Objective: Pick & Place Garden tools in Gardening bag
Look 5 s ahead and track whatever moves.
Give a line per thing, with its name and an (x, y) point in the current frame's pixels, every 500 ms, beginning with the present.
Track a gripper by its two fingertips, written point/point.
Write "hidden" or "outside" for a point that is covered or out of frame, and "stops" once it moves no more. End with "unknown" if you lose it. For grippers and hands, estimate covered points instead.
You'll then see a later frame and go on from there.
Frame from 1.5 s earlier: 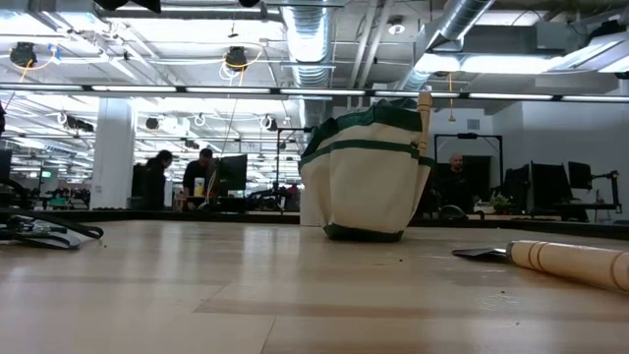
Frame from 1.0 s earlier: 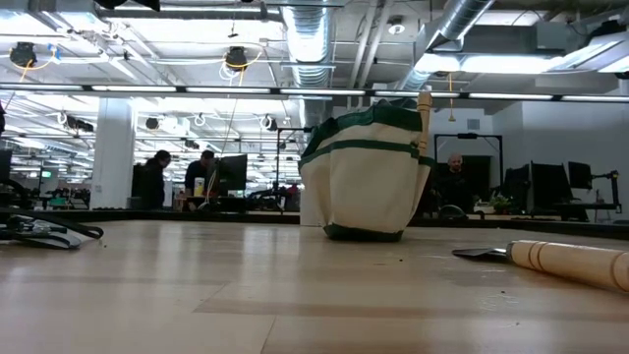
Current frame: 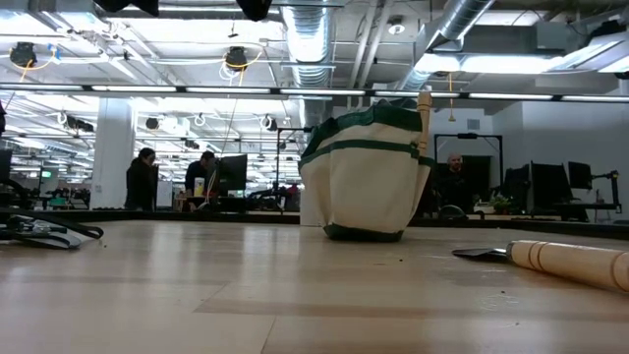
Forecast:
narrow trowel with wooden handle: hidden hidden hidden (266, 54) (276, 99) (286, 113) (302, 118) (308, 138) (311, 143) stops
robot's left gripper: outside outside outside (283, 23)/(280, 19) (290, 83)/(291, 81) (284, 95)/(286, 92) (302, 96)/(304, 92) (304, 130)/(306, 126) (307, 140)/(310, 136) (309, 115)/(317, 105) (300, 124)/(314, 108)

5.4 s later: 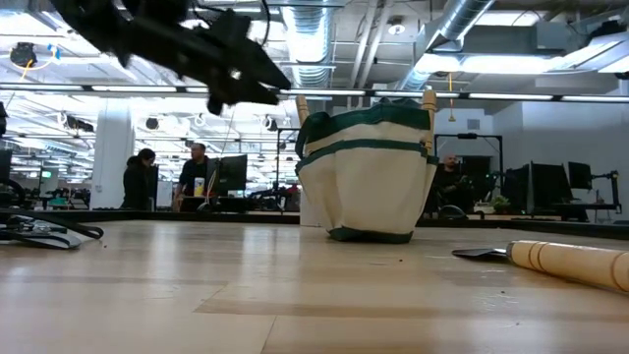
wide trowel with wooden handle: (562, 264) (562, 264) (562, 264) (556, 264) (524, 264) (493, 257) (383, 246) (323, 241) stops
robot's left gripper: (280, 101)/(291, 87) (206, 66)/(205, 37) (202, 52)/(199, 20) (200, 48)/(195, 14) (199, 46)/(193, 11) (199, 46)/(194, 11) (199, 46)/(194, 11) (195, 28)/outside (223, 91)/(224, 53) (276, 144)/(296, 108) (298, 220)/(328, 198)
robot's right gripper: outside outside (497, 86)/(547, 106) (559, 210)/(627, 212) outside (579, 277)/(621, 266) (559, 285)/(561, 285) (529, 117)/(529, 118) outside outside outside

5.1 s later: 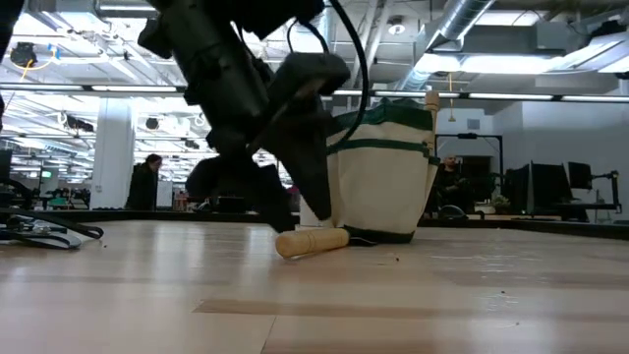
wide trowel with wooden handle: (323, 241) (313, 240) (232, 192) (206, 91) (243, 47) (292, 21) (329, 3) (341, 1) hidden hidden hidden
robot's left gripper: (292, 233)/(322, 215) (253, 267)/(270, 261) (172, 243)/(175, 241) (145, 60)/(148, 54) outside outside outside outside outside outside outside

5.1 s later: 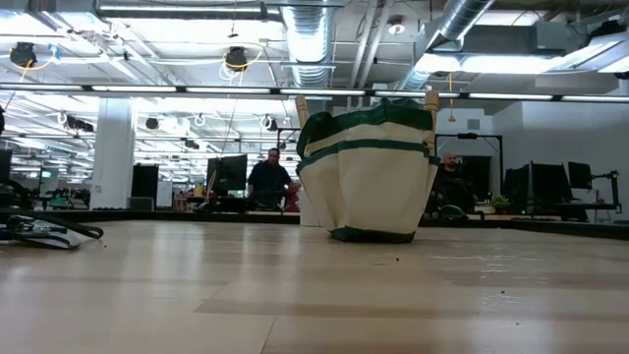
wide trowel with wooden handle: hidden hidden hidden hidden hidden hidden hidden (294, 72) (309, 89) (316, 111) (318, 135)
robot's left gripper: outside outside outside outside outside outside outside (302, 6)/(298, 2) (309, 23)/(307, 20) (319, 40)/(317, 37) (324, 75)/(321, 73)

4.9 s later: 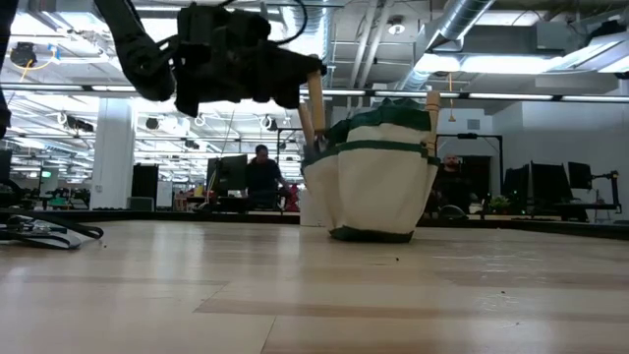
wide trowel with wooden handle: (318, 132) (318, 146) (314, 137) stops
robot's left gripper: (324, 67)/(322, 65) (325, 81)/(319, 78) (332, 77)/(315, 68) (316, 41)/(294, 12) (201, 55)/(190, 12) (18, 158)/(49, 130) (25, 176)/(88, 164) (26, 194)/(85, 185) outside/(63, 211) (5, 232)/(66, 229) (42, 239)/(64, 238)

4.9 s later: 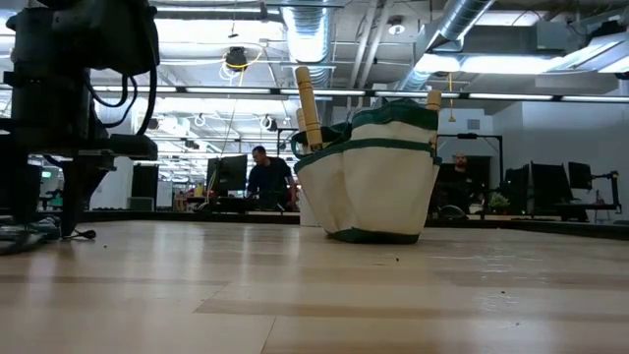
dark-handled pruning shears: (27, 235) (47, 217) (179, 51) hidden hidden hidden hidden hidden hidden hidden hidden
robot's left gripper: (33, 240)/(68, 238) (87, 222)/(93, 221) (208, 65)/(211, 61) outside outside outside outside outside outside outside outside

